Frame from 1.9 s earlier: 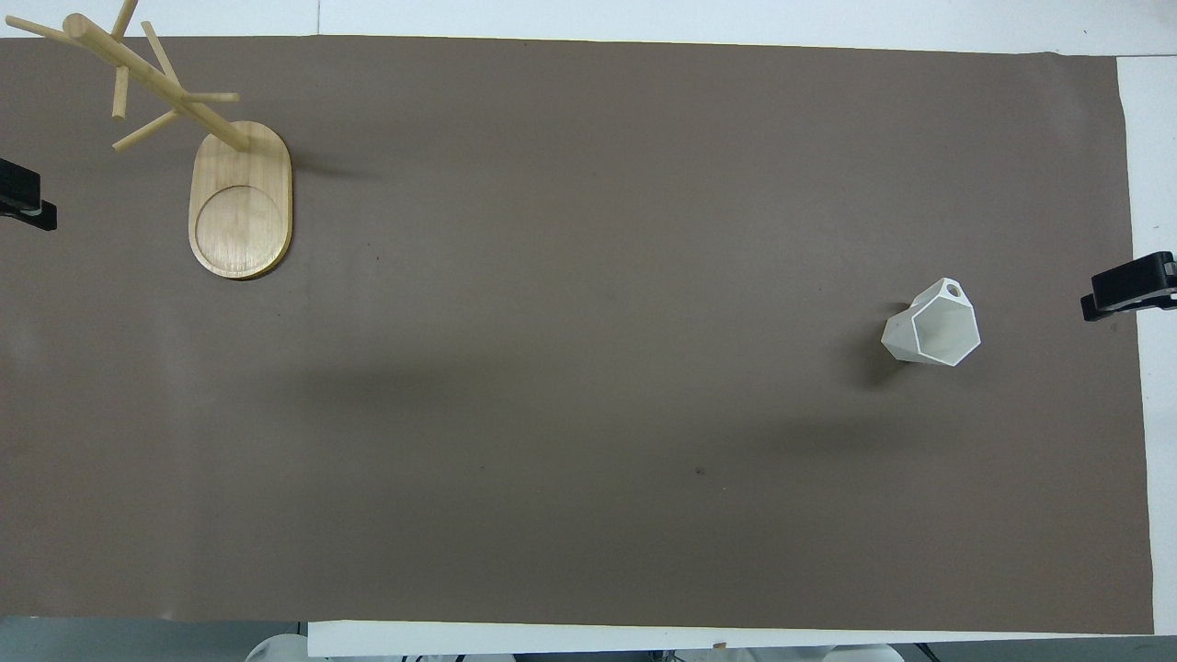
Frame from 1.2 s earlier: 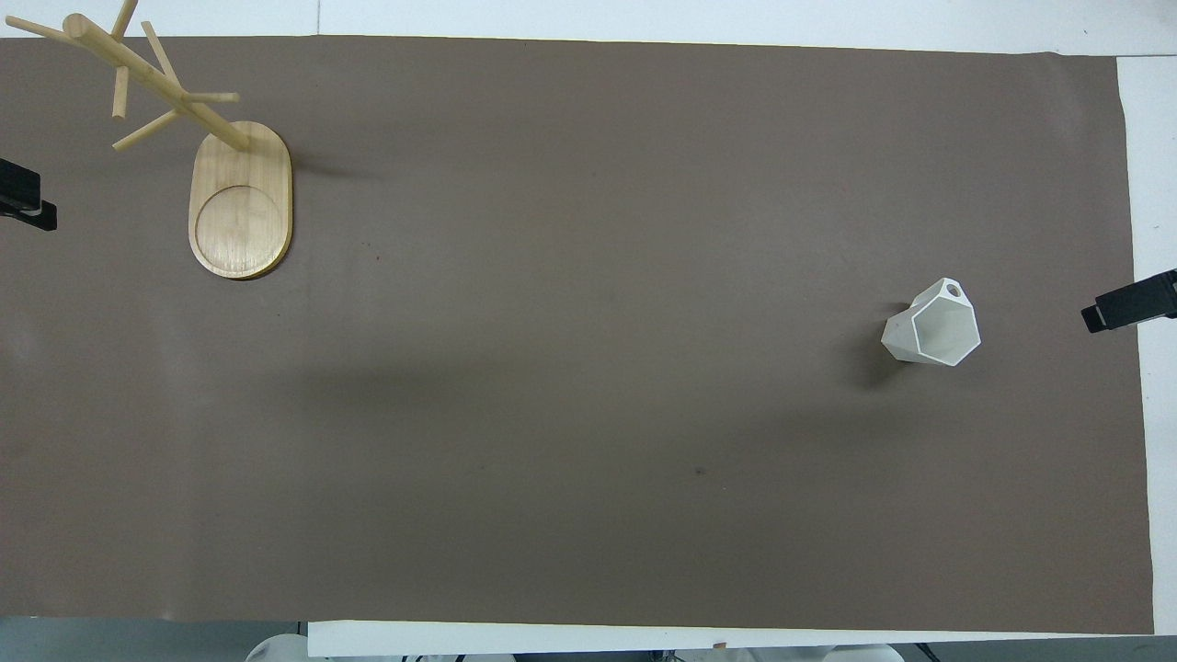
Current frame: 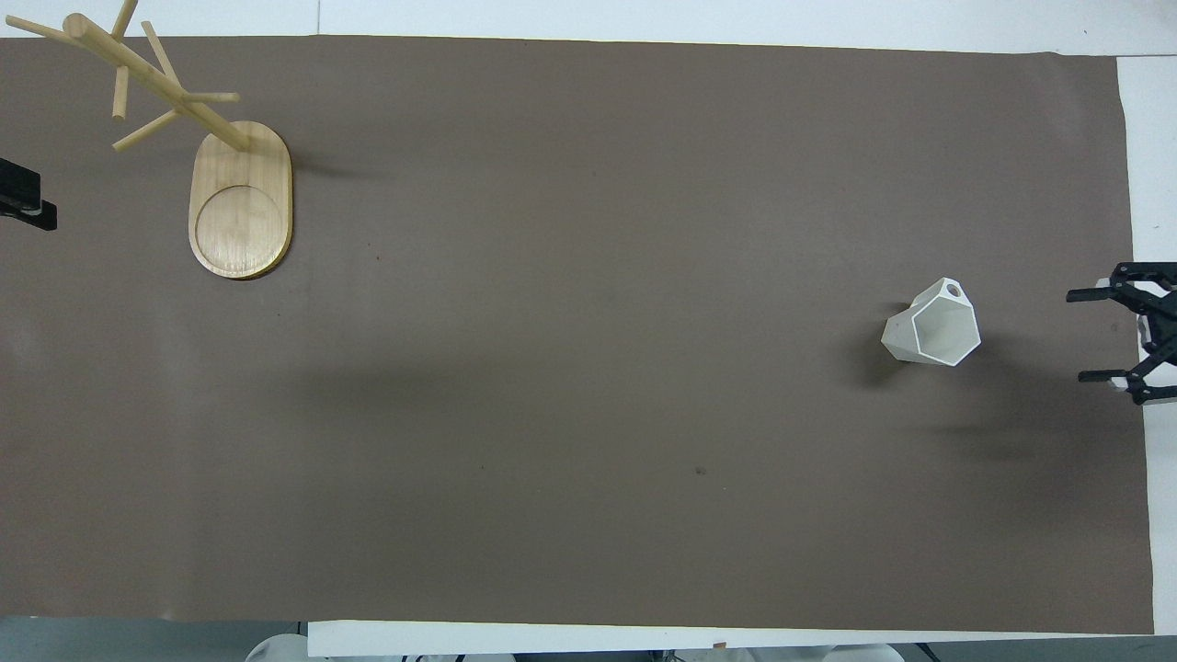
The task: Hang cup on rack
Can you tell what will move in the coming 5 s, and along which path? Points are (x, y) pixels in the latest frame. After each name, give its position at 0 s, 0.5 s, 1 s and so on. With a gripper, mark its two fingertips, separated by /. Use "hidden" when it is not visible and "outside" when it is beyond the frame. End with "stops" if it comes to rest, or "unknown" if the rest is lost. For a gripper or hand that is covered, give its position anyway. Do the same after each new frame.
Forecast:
white faceted cup: (932, 326) (932, 326) (932, 326) (932, 326) (923, 331) (921, 332) (919, 333) (908, 330) (871, 321) (743, 277) (569, 253)
robot's right gripper: (1069, 297)/(1081, 372) (998, 314)/(1006, 382) (973, 315)/(977, 382) (939, 312)/(942, 378) (920, 315)/(923, 381) (913, 315)/(915, 381) (903, 308)/(902, 373) (887, 319)/(887, 384) (855, 317)/(856, 370) (719, 251)/(716, 306) (541, 247)/(532, 300)

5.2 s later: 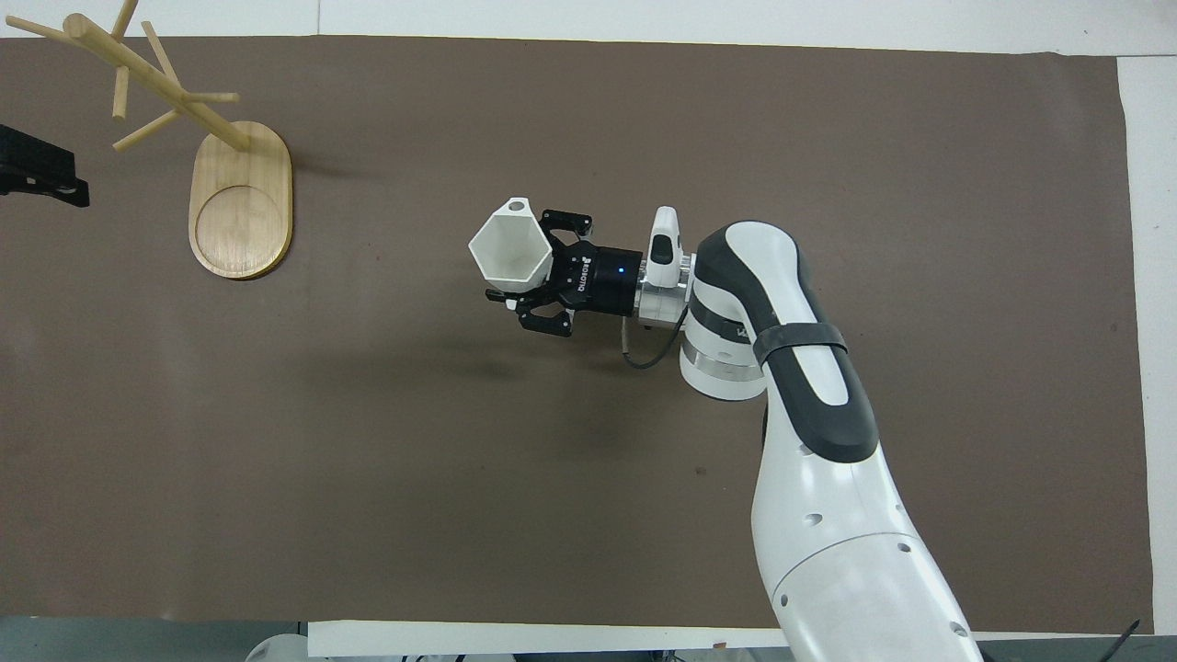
white faceted cup: (511, 250) (431, 276) (408, 260) (398, 259) (400, 259) (402, 258) (406, 248) (381, 206) (340, 155) (295, 107) (277, 97)
robot's left gripper: (77, 199)/outside (201, 193)/(102, 210) (340, 228)/(253, 243) (381, 255)/(309, 265) (376, 266)/(358, 268) (370, 264)/(363, 265) (372, 255)/(368, 256) (343, 221)/(339, 223) (296, 152)/(294, 155) (263, 132)/(261, 136) (250, 131)/(248, 135)
robot's right gripper: (498, 237)/(485, 291) (423, 263)/(406, 318) (397, 241)/(376, 298) (392, 245)/(371, 302) (394, 242)/(373, 300) (398, 237)/(372, 302) (432, 235)/(407, 304) (528, 248)/(514, 317) (680, 231)/(678, 301) (842, 252)/(855, 321) (967, 277)/(989, 349)

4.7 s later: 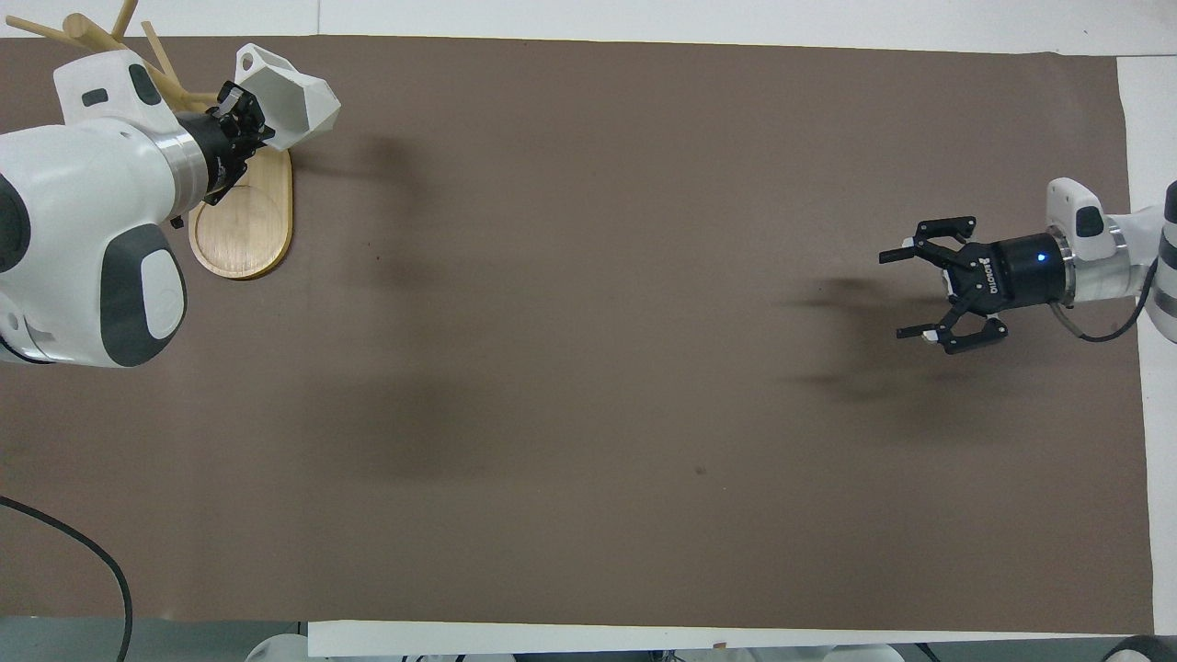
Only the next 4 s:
white faceted cup: (287, 97) (272, 97) (272, 108) (271, 118) (257, 124) (240, 129) stops
robot's left gripper: (265, 132)/(264, 136) (249, 132)/(248, 135) (256, 148)/(255, 151) (247, 151)/(246, 154) (235, 155)/(234, 159) (212, 160)/(210, 163) (210, 138)/(195, 173) (182, 128)/(147, 191) (152, 196)/(72, 249)
robot's right gripper: (882, 263)/(899, 332) (1017, 282)/(1037, 358) (1076, 292)/(1067, 371) (1069, 275)/(1004, 328) (1127, 312)/(1037, 334) (1162, 327)/(1064, 336) outside/(1083, 336) (1175, 330)/(1077, 334) (1173, 330)/(1073, 325)

